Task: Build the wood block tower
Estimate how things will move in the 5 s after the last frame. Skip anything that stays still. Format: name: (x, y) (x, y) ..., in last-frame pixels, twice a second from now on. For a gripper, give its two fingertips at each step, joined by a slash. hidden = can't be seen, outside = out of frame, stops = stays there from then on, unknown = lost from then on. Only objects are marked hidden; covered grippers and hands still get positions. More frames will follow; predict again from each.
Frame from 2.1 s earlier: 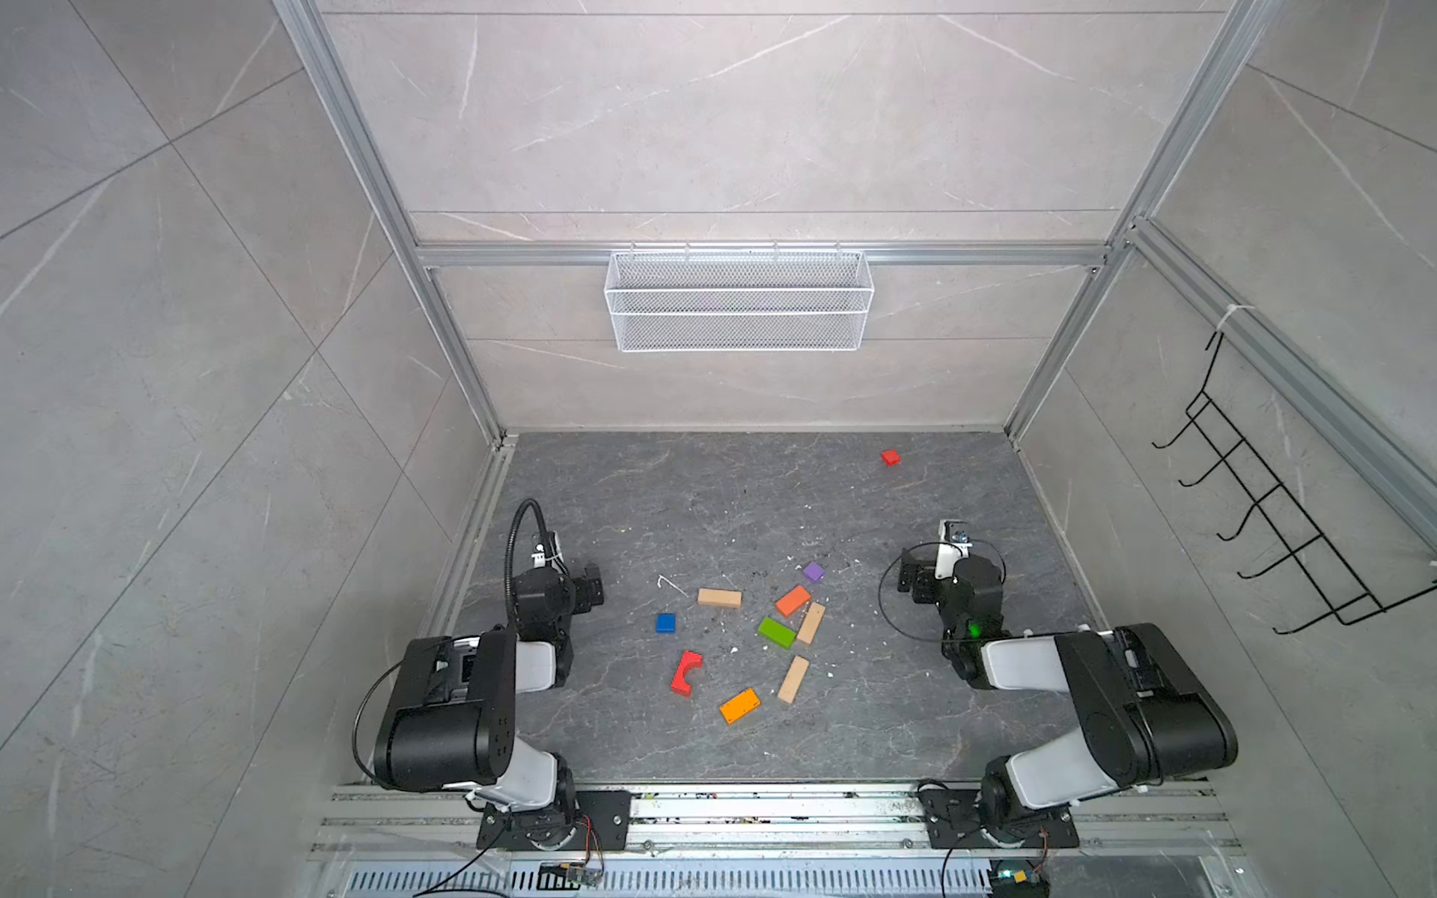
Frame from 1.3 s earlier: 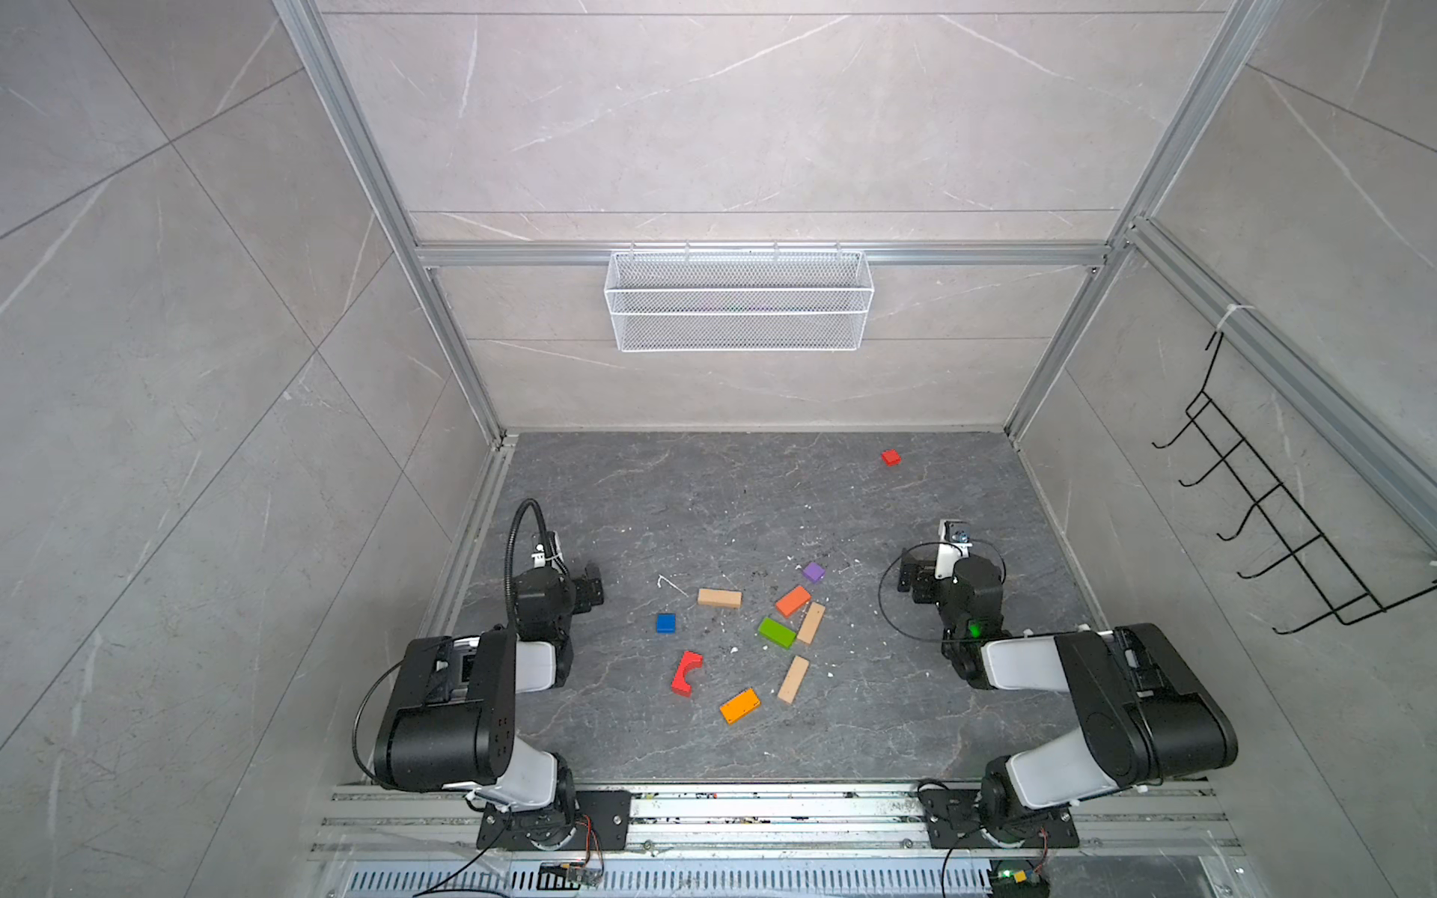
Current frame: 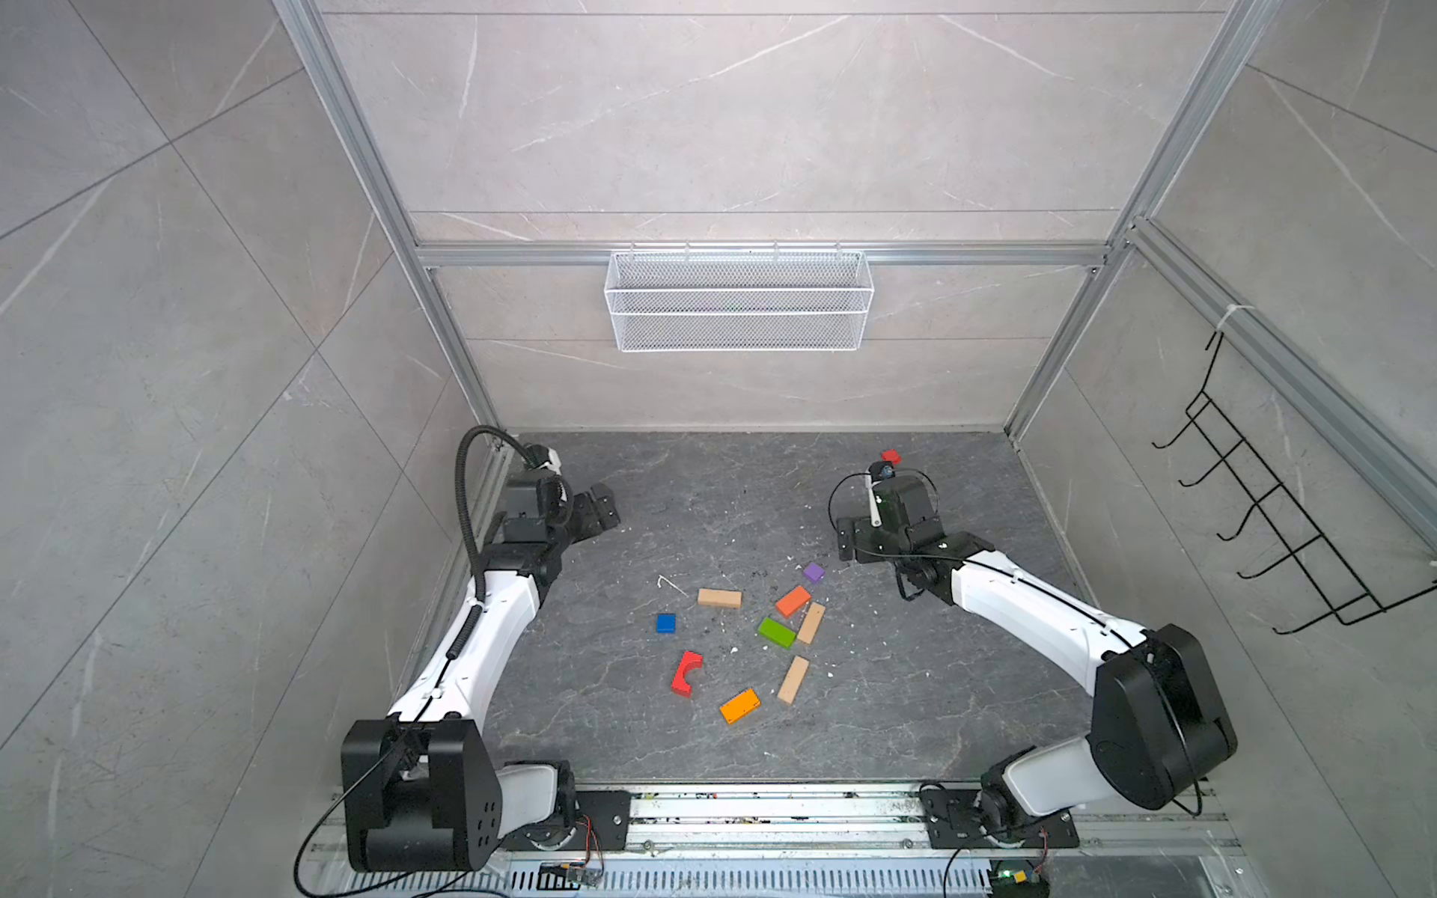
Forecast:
plain wooden block: (718, 597) (718, 597) (718, 597) hidden hidden hidden hidden hidden hidden hidden (743, 572)
robot's left gripper: (560, 511)/(611, 493) (619, 542)/(672, 535) (603, 546)/(654, 535) (596, 547)/(648, 535) (588, 546)/(641, 533) (588, 547)/(641, 535) (589, 549)/(641, 537) (593, 549)/(645, 537) (604, 551)/(654, 539) (606, 551)/(656, 539) (633, 556)/(681, 549)
robot's right gripper: (839, 530)/(895, 524) (796, 575)/(850, 572) (716, 587)/(772, 583) (702, 588)/(754, 591) (696, 597)/(745, 600) (697, 597)/(742, 600) (709, 593)/(744, 593) (728, 575)/(762, 574) (724, 575)/(764, 573) (721, 572)/(774, 566) (770, 579)/(823, 571)

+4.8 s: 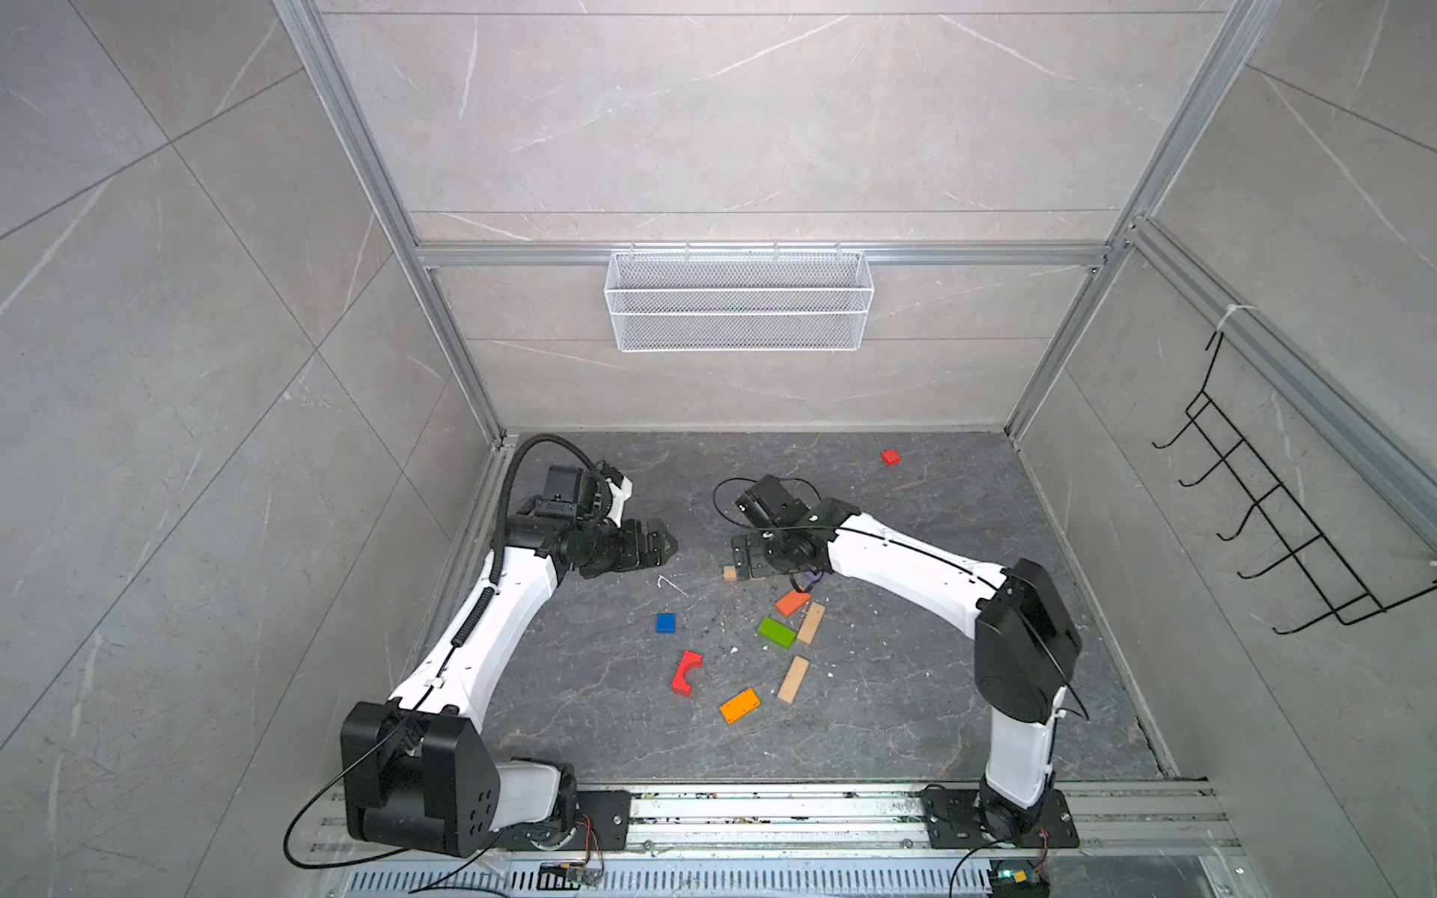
robot's right gripper: (742, 562)/(796, 554) (801, 610)/(849, 607) (805, 604)/(848, 606) (811, 609)/(852, 613) (828, 616)/(867, 623) (836, 626)/(889, 633) (810, 623)/(862, 641) (807, 622)/(851, 644) (803, 627)/(846, 648) (806, 630)/(846, 648) (805, 620)/(844, 626)

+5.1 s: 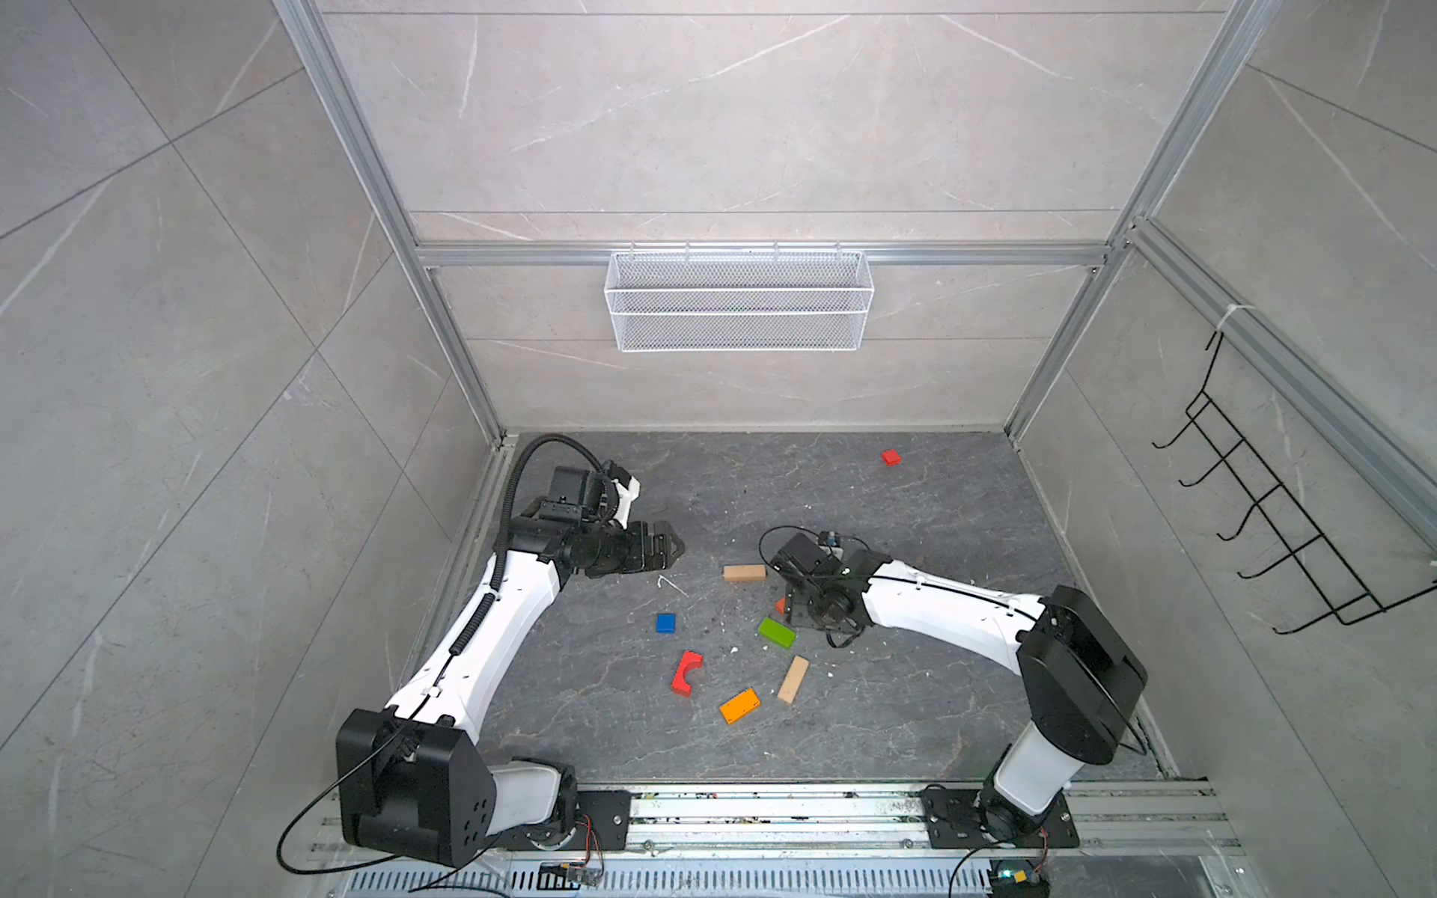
robot's right gripper: (797, 610)/(836, 614) (750, 584)/(787, 583) (732, 587)/(768, 585) (730, 597)/(769, 594) (725, 603)/(771, 599) (731, 601)/(768, 598) (723, 589)/(760, 587) stops

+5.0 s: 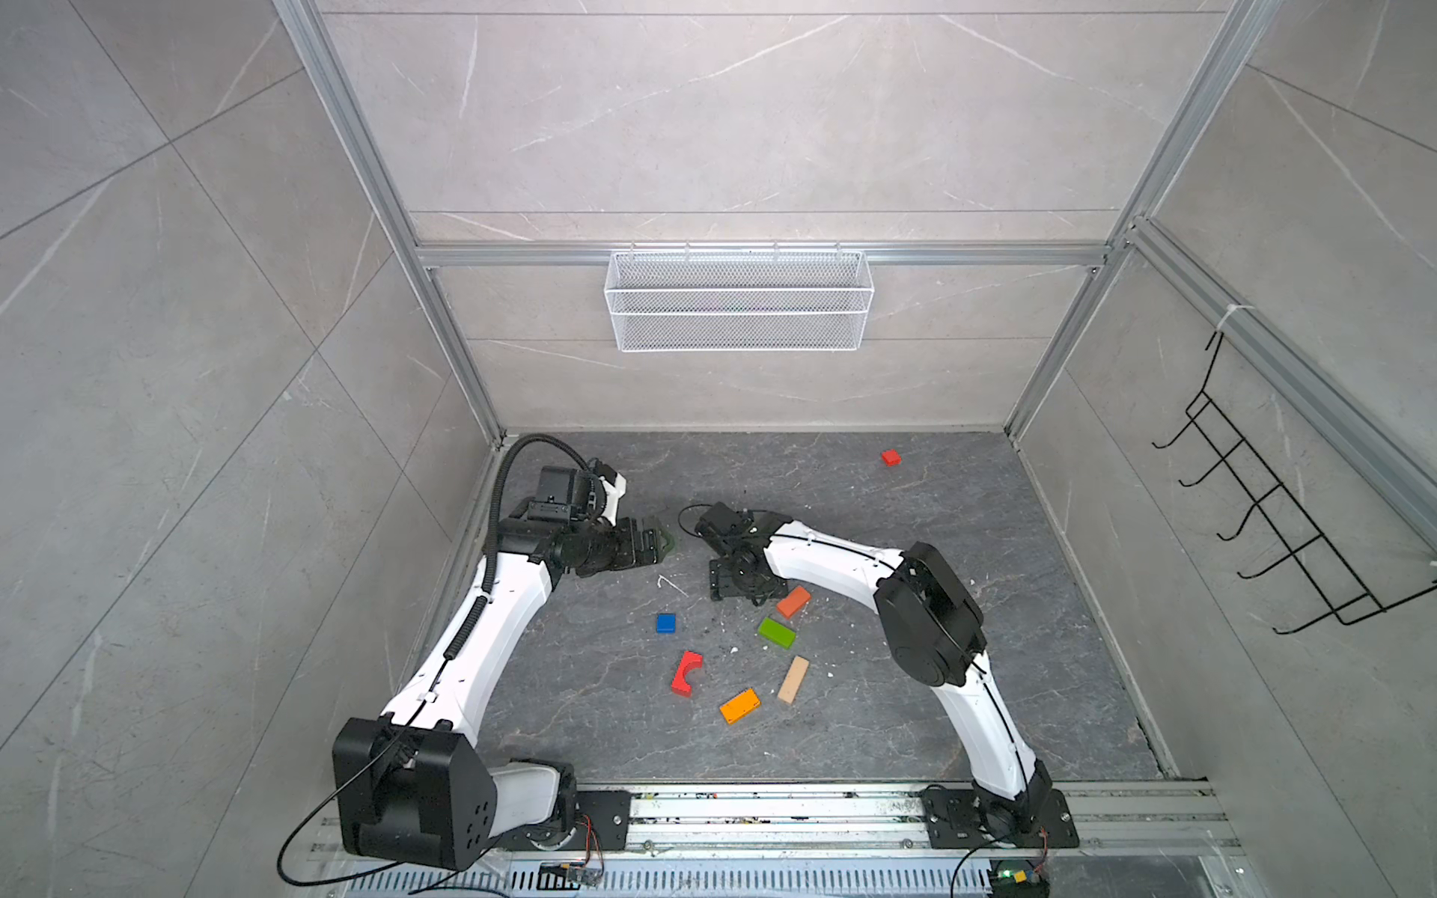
robot's right gripper: (724, 590)/(767, 588) (723, 590)/(765, 588) (719, 589)/(768, 587) (721, 584)/(775, 579) (763, 629)/(816, 612) (795, 680)/(849, 660) (805, 711)/(859, 686) (779, 702)/(832, 677) (768, 698)/(823, 678) (759, 690)/(812, 671) (761, 685)/(810, 665)

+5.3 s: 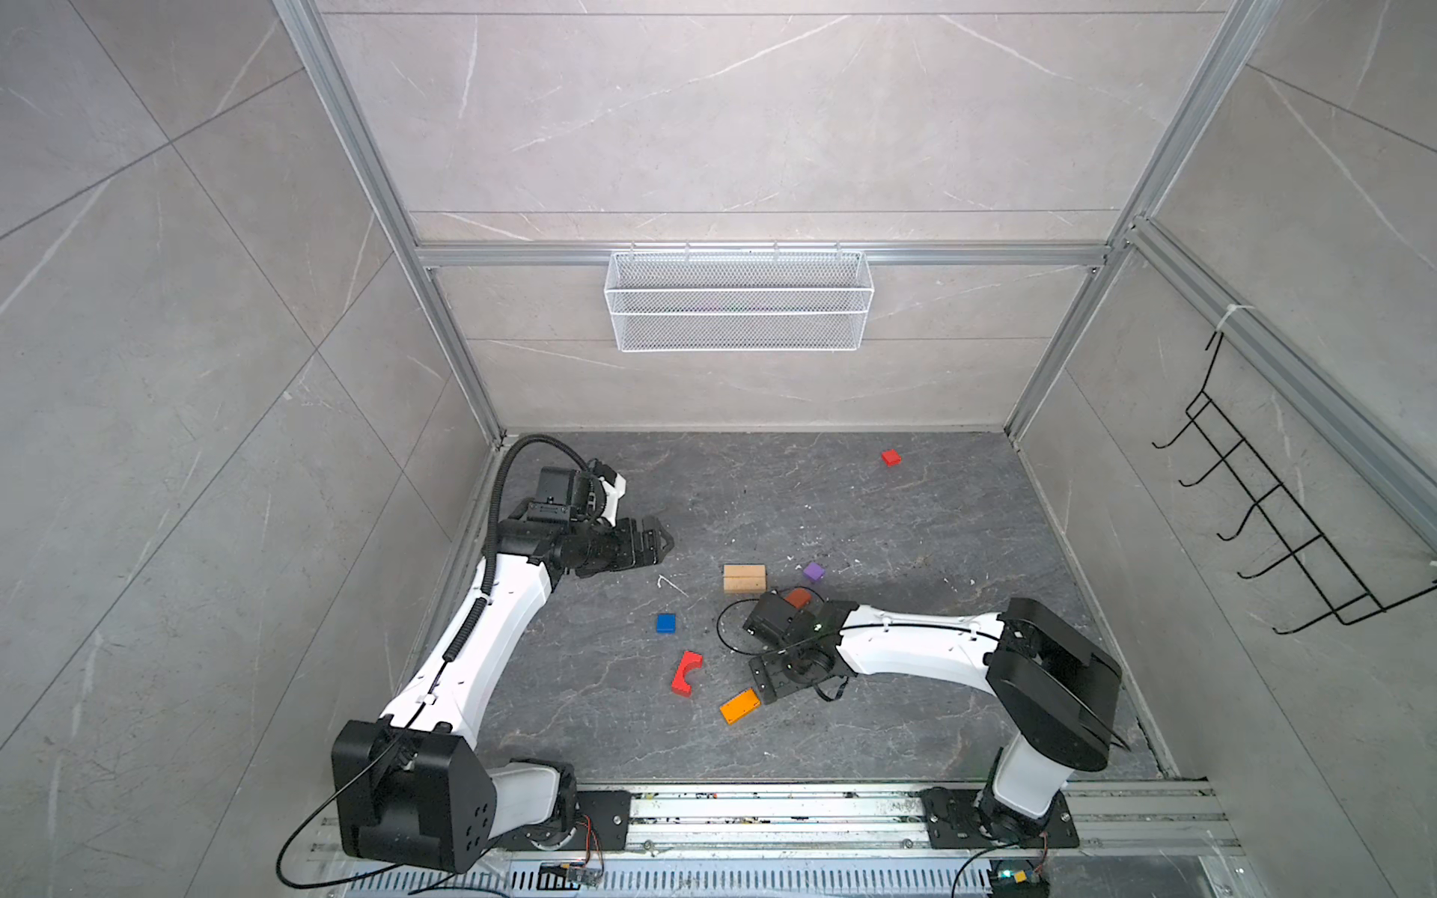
robot's right gripper: (763, 685)/(810, 666) (770, 683)/(808, 668) (769, 668)/(807, 656) (733, 612)/(771, 607) (722, 606)/(759, 604) (721, 611)/(764, 609) (718, 616)/(768, 611) (725, 620)/(767, 613) (729, 616)/(766, 612) (727, 603)/(763, 602) (726, 603)/(764, 603)

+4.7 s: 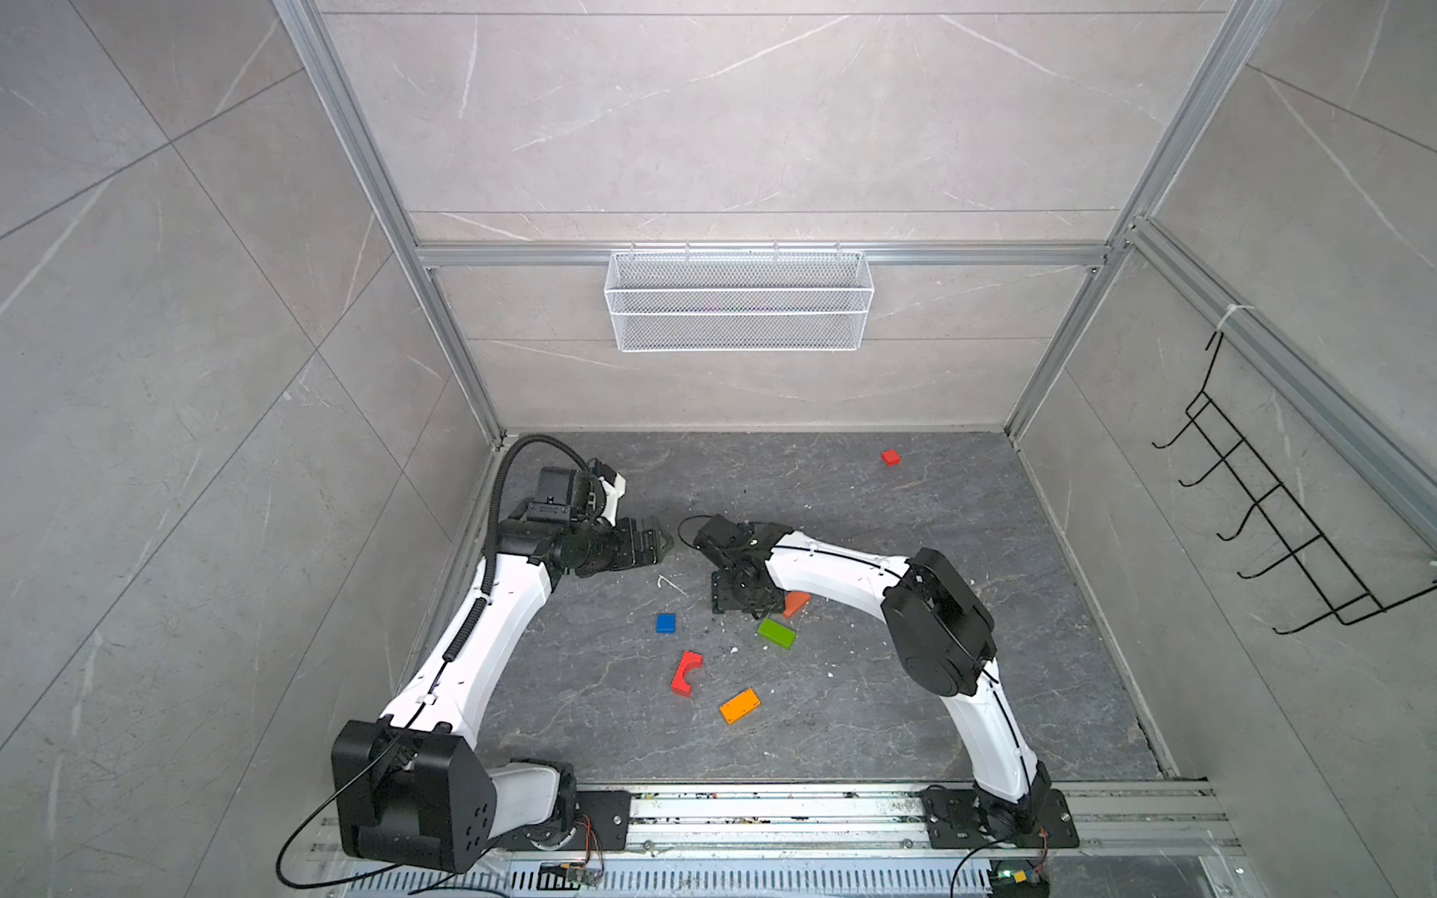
robot's left gripper: (620, 551)/(669, 542) (620, 551)/(669, 542) (620, 551)/(669, 541) (620, 551)/(669, 541) (620, 551)/(669, 542) (620, 551)/(669, 542) (620, 551)/(669, 541) (620, 551)/(669, 542) (627, 555)/(672, 545) (641, 590)/(684, 577) (634, 593)/(679, 581)
robot's right gripper: (726, 603)/(763, 603) (724, 603)/(765, 602) (726, 604)/(768, 603) (726, 604)/(767, 603) (726, 604)/(767, 603) (725, 604)/(767, 603) (721, 603)/(769, 602) (723, 596)/(774, 595) (750, 597)/(802, 596) (772, 628)/(816, 617) (761, 638)/(798, 622)

